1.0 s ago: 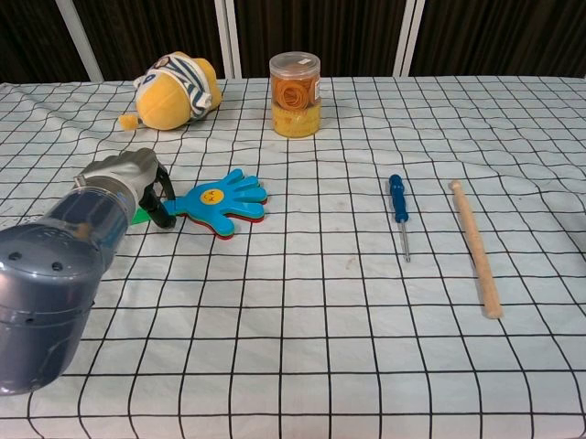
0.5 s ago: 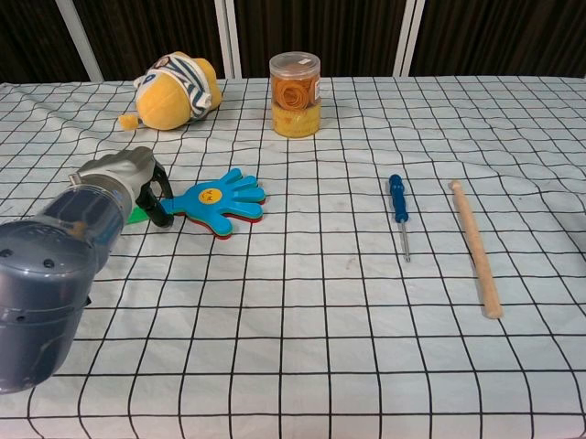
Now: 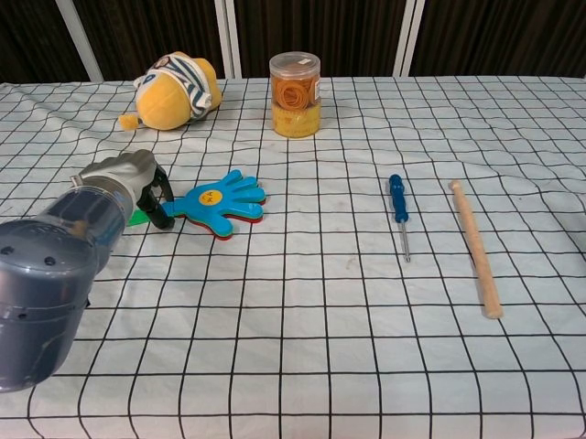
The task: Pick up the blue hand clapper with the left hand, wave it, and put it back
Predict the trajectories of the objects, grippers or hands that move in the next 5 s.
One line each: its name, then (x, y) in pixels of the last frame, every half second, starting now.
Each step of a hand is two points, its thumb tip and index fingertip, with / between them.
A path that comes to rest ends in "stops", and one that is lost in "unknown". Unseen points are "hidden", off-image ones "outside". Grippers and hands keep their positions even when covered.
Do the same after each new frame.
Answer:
blue hand clapper: (193, 206) (194, 205) (200, 191) (209, 167) (218, 130) (189, 66) (80, 10) (18, 93) (37, 75) (32, 27) (5, 119)
left robot hand: (170, 225)/(171, 200) (170, 223)/(172, 198) (179, 207)/(181, 182) (193, 182)/(194, 155) (205, 146)/(203, 118) (168, 87)/(170, 54) (56, 43)/(56, 4) (0, 103)/(0, 67) (1, 84)/(1, 56) (0, 27)/(0, 20) (1, 121)/(1, 87)

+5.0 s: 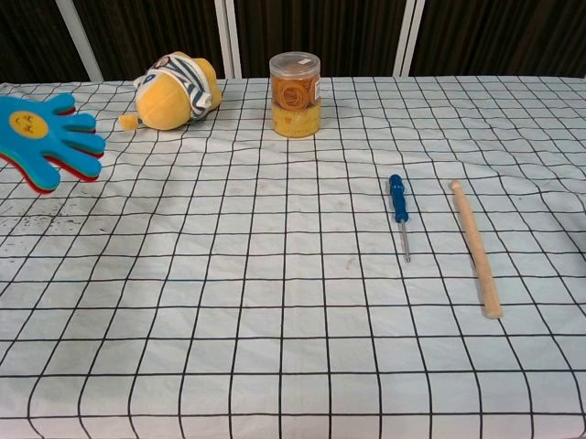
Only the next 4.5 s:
blue hand clapper: (2, 122) (48, 74) (35, 0) (16, 72) (27, 78) (90, 40) (165, 141) (188, 204) (186, 232) (186, 232)
left robot hand: (0, 123)/(0, 90) (20, 92)/(22, 55) (2, 0)/(0, 0) (0, 85)/(0, 46) (17, 89)/(15, 56) (71, 68)/(70, 36) (143, 155)/(150, 127) (165, 212)/(177, 187) (126, 226)/(155, 134) outside

